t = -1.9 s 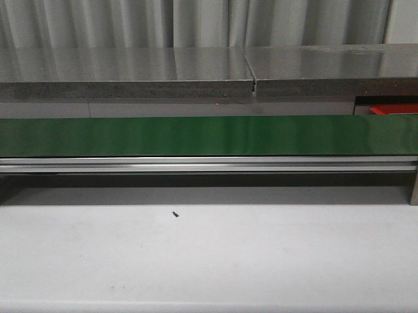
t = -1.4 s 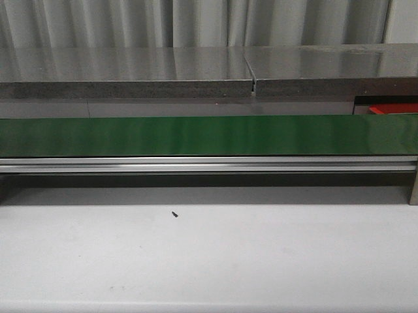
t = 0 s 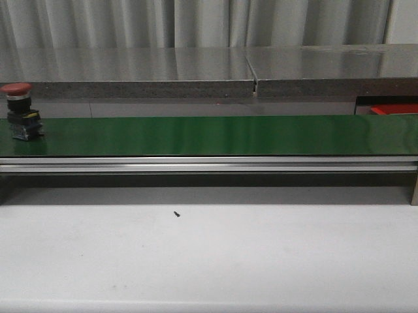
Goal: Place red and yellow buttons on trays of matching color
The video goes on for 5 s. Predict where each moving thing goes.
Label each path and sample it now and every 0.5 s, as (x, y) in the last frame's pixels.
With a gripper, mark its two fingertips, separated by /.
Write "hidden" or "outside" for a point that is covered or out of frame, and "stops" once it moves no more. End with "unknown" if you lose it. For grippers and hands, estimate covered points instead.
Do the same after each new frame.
red push button: (23, 112) (56, 111) (89, 111) (123, 111) (156, 110) (187, 110) (221, 110) (256, 109) (290, 109) (325, 108) (359, 108)
red push button: hidden hidden hidden hidden hidden hidden hidden (17, 111) (45, 110) (77, 110) (108, 110)
robot's right gripper: outside outside outside outside outside outside outside outside outside (409, 32)/outside (341, 82)/(381, 75)

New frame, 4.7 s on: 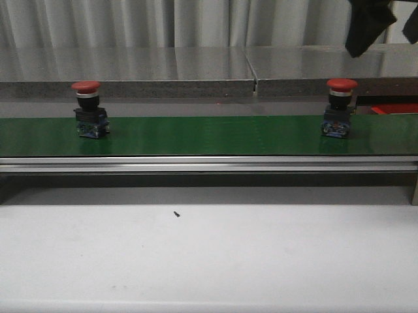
red push button: (339, 108) (372, 108) hidden hidden hidden hidden hidden hidden hidden hidden hidden
red push button: (90, 110) (121, 110) (153, 109) (186, 109) (219, 109) (251, 108) (284, 108) (320, 107) (368, 90) (408, 65) hidden
robot's right gripper: (364, 48)/(409, 40) (348, 99)/(387, 94) (415, 64)/outside outside outside outside (359, 65)/(395, 62) (317, 84)/(350, 78) (337, 104)/(355, 100) outside outside

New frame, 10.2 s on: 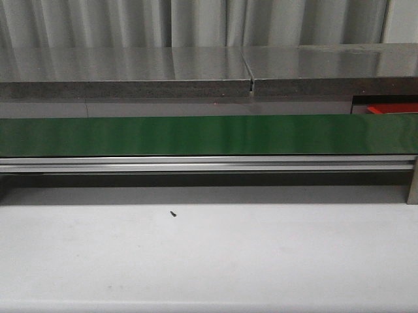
yellow push button: hidden hidden hidden hidden (1, 125) (20, 115) (51, 115) (85, 114) (121, 113) (154, 113) (189, 113)

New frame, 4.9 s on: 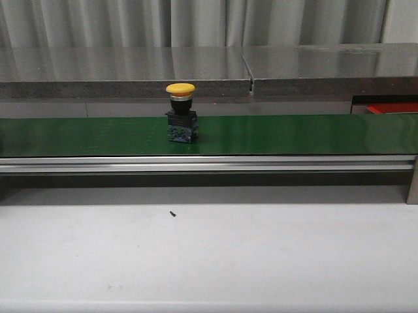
yellow push button: (182, 113) (216, 113) (251, 112) (287, 112) (322, 111) (358, 111) (390, 113) hidden hidden hidden hidden
yellow push button: hidden (5, 117) (35, 114) (70, 114) (103, 113) (137, 113) (170, 112) (204, 112) (239, 112) (274, 111) (309, 111)
robot's left gripper: outside outside/(9, 84) outside outside outside outside stops
robot's right gripper: outside outside outside outside outside (375, 83)/(416, 82) (370, 106)/(391, 107) outside outside outside outside

